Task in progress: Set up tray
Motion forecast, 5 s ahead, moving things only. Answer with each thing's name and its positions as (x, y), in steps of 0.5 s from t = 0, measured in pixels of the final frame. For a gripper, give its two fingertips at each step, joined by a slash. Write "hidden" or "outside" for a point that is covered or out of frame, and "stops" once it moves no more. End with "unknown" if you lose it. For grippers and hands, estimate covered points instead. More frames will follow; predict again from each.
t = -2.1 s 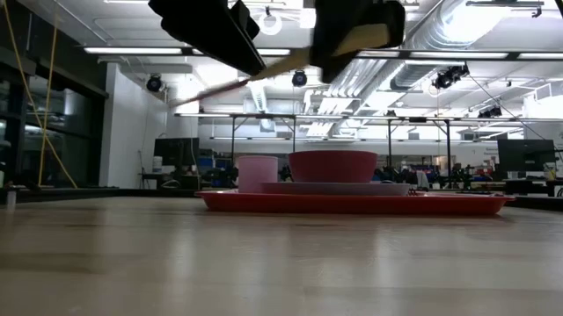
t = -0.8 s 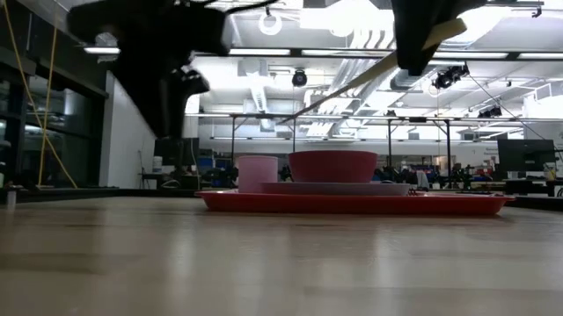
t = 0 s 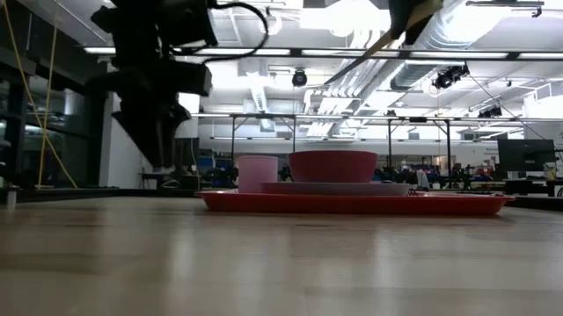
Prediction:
knife with tan handle: (384, 40) (378, 46) (414, 72) (442, 111) (450, 141) (449, 159) (447, 177) (449, 181) (452, 185) (454, 187) (455, 188)
robot's left gripper: (171, 173)/(160, 173) (191, 111)/(189, 106) (193, 100)/(192, 94) (197, 97)/(197, 91) (203, 90)/(204, 84) stops
robot's right gripper: (402, 43)/(409, 45) (388, 45)/(394, 46) (399, 64)/(406, 64) (451, 110)/(458, 110) (447, 156)/(454, 158) (440, 176)/(447, 178) (445, 183)/(452, 184) (445, 192)/(453, 194) (451, 195)/(460, 196) (452, 195)/(463, 197) (454, 196)/(464, 198)

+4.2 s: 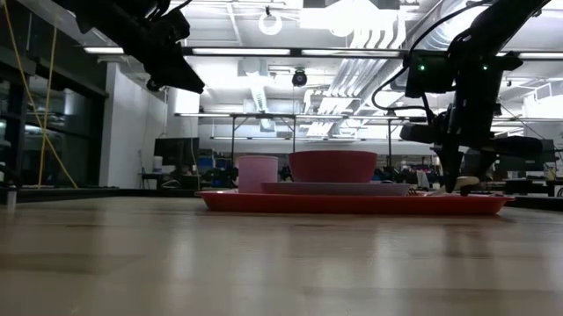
robot's left gripper: (203, 90)/(203, 85) (203, 90)/(203, 85) (203, 90)/(203, 85) (203, 90)/(203, 85) (203, 90)/(203, 85) (203, 90)/(203, 85) (201, 84)/(201, 79) (189, 56)/(190, 47) (173, 49)/(175, 38) (159, 40)/(159, 25) (135, 40)/(131, 22)
robot's right gripper: (451, 195)/(460, 196) (453, 196)/(463, 197) (454, 196)/(465, 198) (455, 196)/(466, 198) (449, 196)/(475, 199) (446, 178)/(469, 184) (448, 142)/(460, 148) (422, 105)/(422, 105) (419, 61)/(419, 61) (443, 65)/(443, 65) (439, 56)/(439, 56)

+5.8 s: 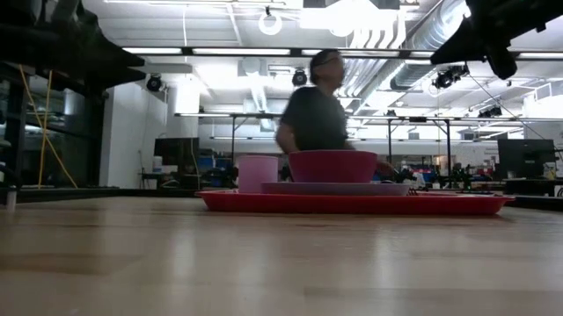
robot's left gripper: (144, 74)/(142, 59) (152, 102)/(151, 88) (149, 93)/(147, 79) (147, 93)/(143, 77) (148, 95)/(146, 81) (148, 95)/(146, 81) (148, 95)/(146, 81) (148, 96)/(146, 82) (148, 96)/(146, 82) (148, 95)/(146, 81) (147, 93)/(141, 79)
robot's right gripper: (427, 63)/(427, 63) (430, 55)/(430, 55) (431, 73)/(431, 73) (434, 65)/(434, 65) (449, 46)/(449, 46) (448, 53)/(448, 53) (450, 66)/(450, 66) (450, 89)/(450, 89) (450, 75)/(450, 75) (442, 85)/(442, 85) (443, 76)/(443, 76)

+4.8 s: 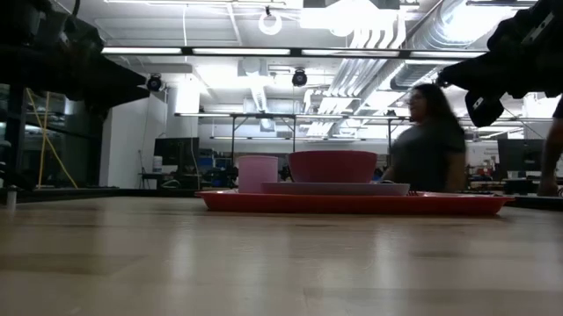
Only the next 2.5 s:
robot's left gripper: (147, 94)/(143, 80) (149, 87)/(142, 73) (144, 84)/(133, 69) stops
robot's right gripper: (442, 76)/(442, 76) (444, 76)/(444, 76) (453, 74)/(453, 74) stops

